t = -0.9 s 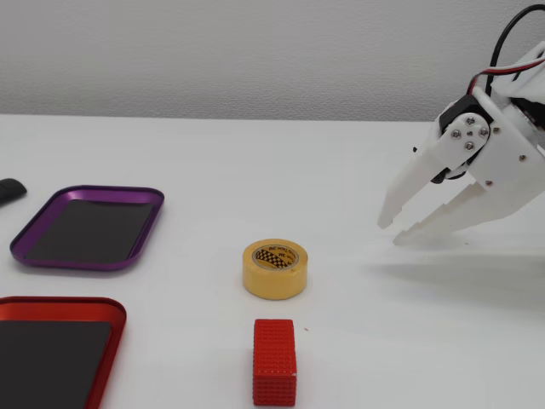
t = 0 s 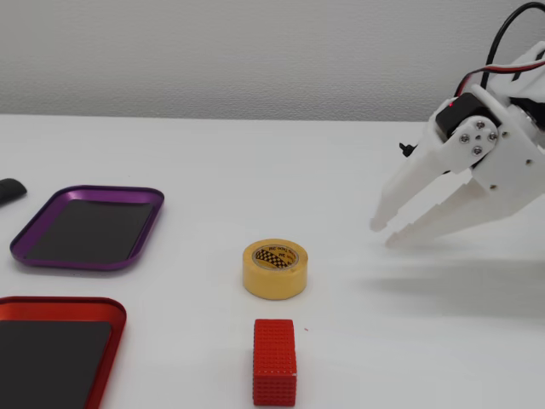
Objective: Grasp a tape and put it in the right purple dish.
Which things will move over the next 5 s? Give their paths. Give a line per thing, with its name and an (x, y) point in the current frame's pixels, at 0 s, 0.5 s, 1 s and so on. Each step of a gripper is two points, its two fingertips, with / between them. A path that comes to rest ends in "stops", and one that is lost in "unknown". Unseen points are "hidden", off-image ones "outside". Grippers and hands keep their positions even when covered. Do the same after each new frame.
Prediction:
yellow tape roll: (275, 269) (275, 269) (275, 269) (275, 269) (285, 271) (295, 272) (204, 197) (132, 161) (94, 195) (72, 219) (72, 219)
white robot gripper: (376, 229)/(388, 245) (345, 234)/(381, 244) (315, 237)/(368, 242) (283, 233)/(336, 243) (294, 254)/(335, 262) (306, 274)/(333, 280) (215, 201)/(232, 217) (143, 166)/(157, 187) (123, 179)/(146, 196) (132, 139)/(172, 158) (151, 73)/(203, 101)

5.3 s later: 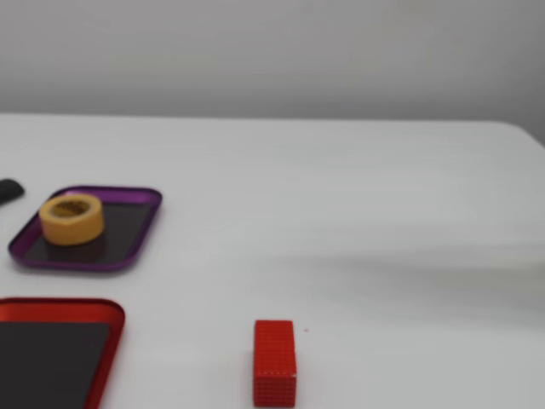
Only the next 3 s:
white robot gripper: outside (368, 163)/(417, 199) (396, 247)/(428, 271) (423, 270)/(434, 279) stops

